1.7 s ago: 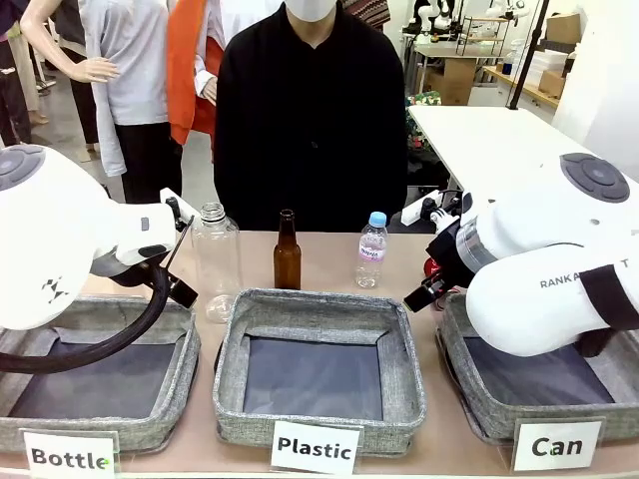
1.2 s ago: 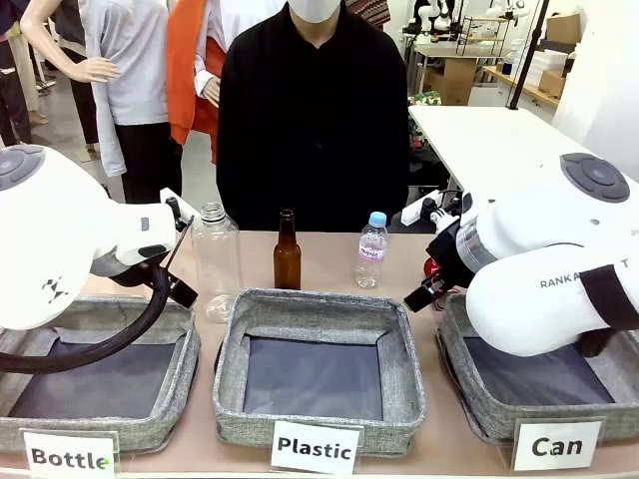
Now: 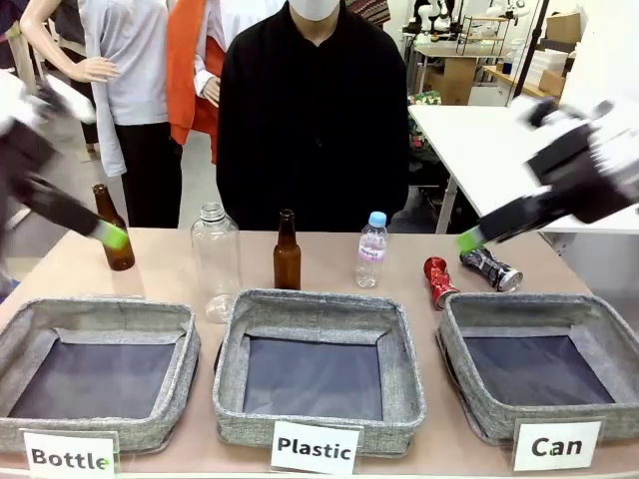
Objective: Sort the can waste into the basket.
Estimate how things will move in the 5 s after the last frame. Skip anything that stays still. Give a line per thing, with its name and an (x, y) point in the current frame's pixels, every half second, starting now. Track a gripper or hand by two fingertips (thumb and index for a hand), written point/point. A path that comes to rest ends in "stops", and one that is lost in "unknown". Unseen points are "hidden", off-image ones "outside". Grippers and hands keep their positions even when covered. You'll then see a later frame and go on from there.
brown glass bottle: (287, 255) (287, 255) (287, 255) (287, 255) (287, 255) (287, 255) (226, 234) (166, 212) (130, 236) (130, 330) (130, 366)
hand on the left: outside outside outside (278, 196)/(279, 211) (289, 220)/(279, 237) (304, 251)/(281, 269) (246, 230)/(213, 243) (189, 208)/(145, 217) (155, 230)/(106, 241) (156, 317)/(112, 340) (180, 298)/(154, 318)
robot's left gripper: (136, 253)/(106, 233) outside outside outside outside outside outside outside outside outside outside
robot's right gripper: (487, 245)/(453, 254) outside/(632, 196) outside outside outside (548, 211)/(499, 209) (531, 214)/(483, 218) (511, 224)/(465, 230) (475, 244)/(435, 247) (462, 278)/(424, 280) (457, 278)/(420, 280)

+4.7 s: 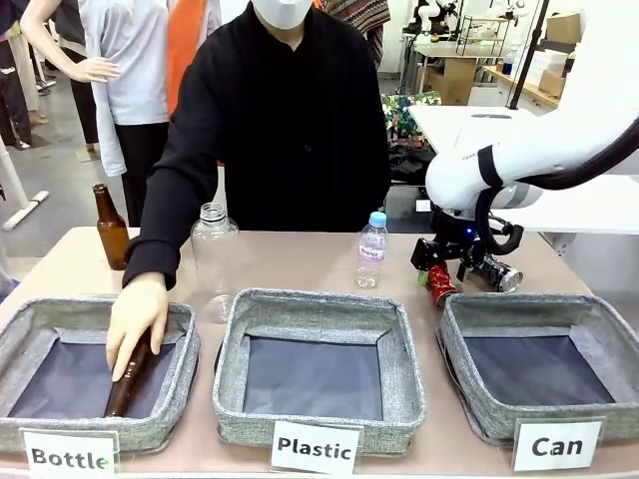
small water bottle with blue cap: (371, 250) (371, 250) (371, 250) (371, 250) (371, 250) (371, 250) (371, 250) (371, 250) (372, 242) (377, 277) (350, 370)
crushed red can: (440, 282) (440, 282) (441, 283) (442, 284) (446, 271) (520, 222) (597, 262) (618, 303) (617, 306) (559, 390) (555, 389)
hand on the left: (156, 352)/(115, 379) (196, 262)/(180, 278) (231, 190)/(234, 197) (241, 193)/(244, 199) (263, 224)/(259, 229) outside outside outside outside outside outside
hand on the right: outside outside outside outside outside (332, 219)/(329, 227) (359, 219)/(375, 225) (354, 243)/(385, 247) (353, 245)/(385, 249) (354, 269)/(405, 276) (337, 343)/(346, 366)
robot's right gripper: (460, 281)/(423, 283) (448, 280)/(425, 282) (445, 281)/(425, 282) (443, 282)/(427, 282) (445, 267)/(430, 268) (491, 201)/(476, 201) (589, 260)/(592, 268) (603, 310)/(616, 327) (597, 289)/(625, 327) (594, 290)/(621, 327) (584, 291)/(608, 321)

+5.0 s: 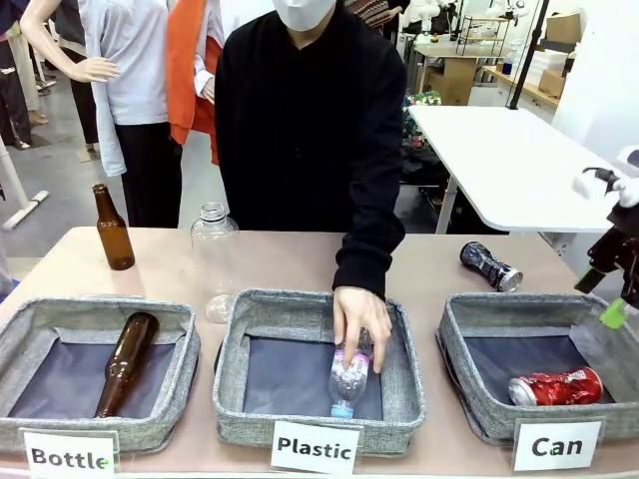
brown glass bottle: (114, 231) (114, 231) (114, 231) (114, 231) (114, 231) (114, 231) (114, 231) (114, 231) (109, 221) (93, 248) (73, 334)
small water bottle with blue cap: (350, 370) (350, 365) (339, 367) stops
hand on the left: outside outside outside outside outside (198, 224)/(180, 227) (152, 204)/(122, 190) (123, 233)/(93, 209) (122, 237)/(89, 225) (118, 252)/(66, 249) (114, 311)/(50, 317)
hand on the right: (337, 343)/(346, 366) (356, 226)/(356, 237) outside outside outside outside outside outside outside outside outside
robot's right gripper: (584, 291)/(608, 321) (601, 255)/(637, 239) (606, 219)/outside (599, 221)/(633, 171) (603, 223)/(637, 174) (603, 224)/(637, 174) (603, 226)/(634, 179) (573, 226)/(551, 202) (541, 240)/(500, 232) (534, 244)/(494, 235) (527, 243)/(490, 243)

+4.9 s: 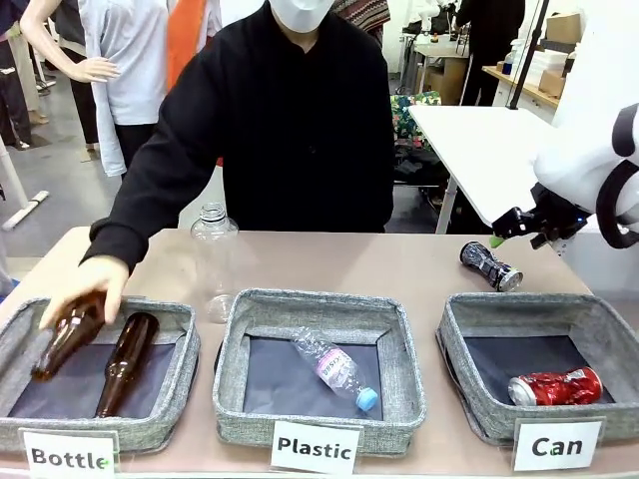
brown glass bottle: (72, 331) (76, 346) (80, 361) (82, 367) stops
large clear plastic bottle: (217, 263) (217, 263) (217, 263) (217, 263) (217, 263) (217, 263) (217, 263) (217, 263) (217, 263) (270, 224) (305, 316)
crushed black can: (491, 266) (491, 266) (491, 266) (491, 266) (491, 266) (491, 266) (491, 266) (489, 266) (491, 254) (528, 253) (581, 303)
hand on the left: (109, 320)/(41, 327) (136, 275)/(88, 277) (163, 230)/(136, 227) (198, 210)/(181, 210) (222, 212)/(208, 213) (231, 213)/(221, 214) (239, 228)/(213, 218) (246, 252)/(191, 225) (247, 274)/(191, 241) (293, 237)/(241, 201) (305, 313)/(272, 325)
robot's right gripper: (531, 246)/(492, 243) (507, 227)/(475, 234) (501, 236)/(474, 248) (497, 249)/(473, 262) (494, 264)/(470, 276) (488, 265)/(469, 275) (486, 267)/(474, 273) (485, 268)/(475, 273) (488, 255)/(478, 260) (498, 235)/(495, 239) (585, 319)/(598, 334)

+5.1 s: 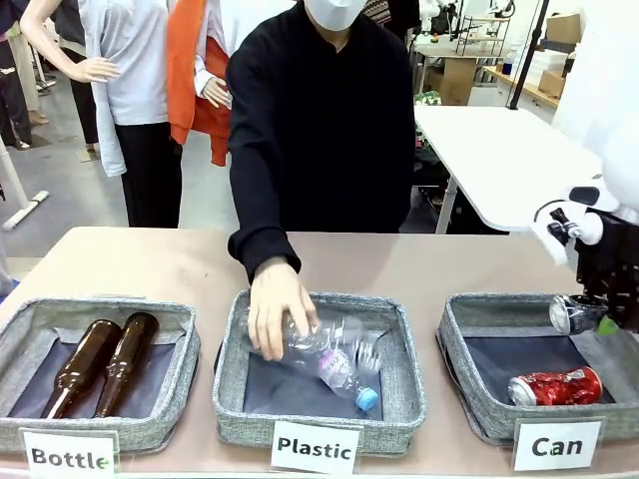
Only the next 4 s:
large clear plastic bottle: (310, 341) (306, 356) (303, 367) stops
crushed red can: (555, 389) (556, 393) (554, 395) (542, 389) stops
crushed black can: (593, 315) (570, 335) (547, 351) (524, 353) stops
hand on the left: (306, 334)/(278, 358) (292, 261)/(276, 276) (281, 202)/(276, 210) outside outside outside outside outside outside
robot's right gripper: (591, 316)/(604, 332) (583, 312)/(600, 334) (577, 302)/(601, 334) (574, 295)/(604, 337) (551, 266)/(569, 282) (584, 222)/(611, 198) (574, 193)/(599, 153) (578, 203)/(605, 165) (579, 203)/(606, 165)

